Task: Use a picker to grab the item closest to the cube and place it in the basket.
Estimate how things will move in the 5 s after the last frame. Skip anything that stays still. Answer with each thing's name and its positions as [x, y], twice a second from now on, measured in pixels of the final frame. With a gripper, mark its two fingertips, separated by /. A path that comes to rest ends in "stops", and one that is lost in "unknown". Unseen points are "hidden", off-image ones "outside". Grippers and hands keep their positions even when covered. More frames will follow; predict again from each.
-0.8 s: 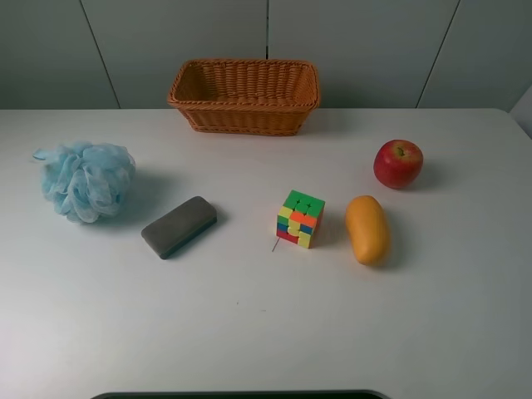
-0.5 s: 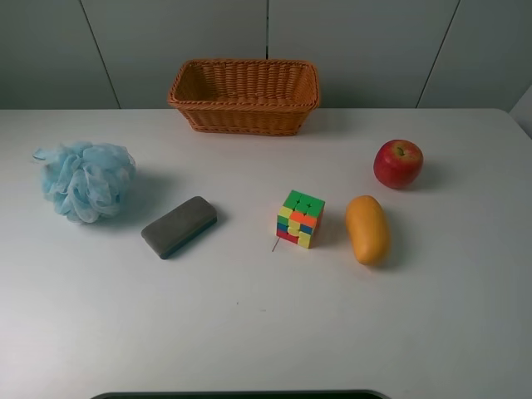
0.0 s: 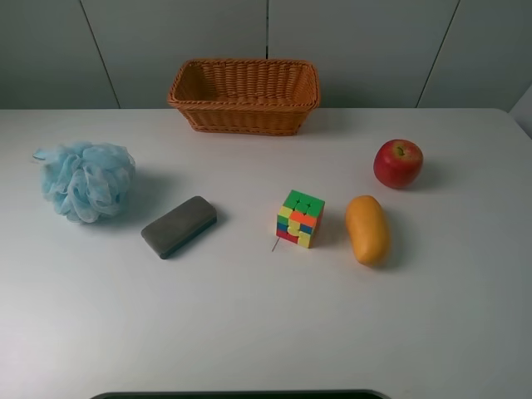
orange-yellow mango: [367, 230] [367, 230] [367, 230] [367, 230] [365, 231] [363, 229] [362, 189] [320, 43] [299, 29] [286, 68] [267, 98]
black robot gripper: outside outside [378, 165]/[450, 169] [346, 214]/[409, 217] [342, 227]/[395, 228] [341, 235]/[385, 234] [346, 219]/[391, 217] outside outside outside [260, 88]/[298, 98]

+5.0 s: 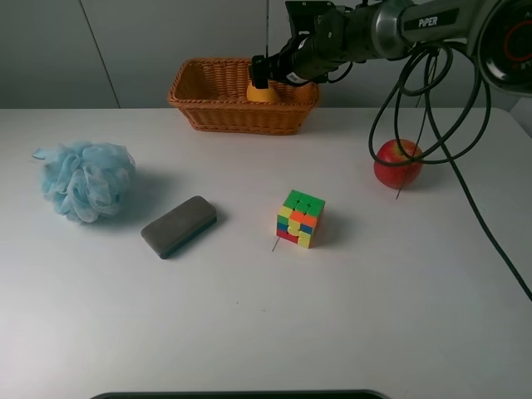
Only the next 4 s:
black robot gripper: [259, 88]/[299, 99] [265, 56]/[305, 51] outside outside outside outside outside outside outside

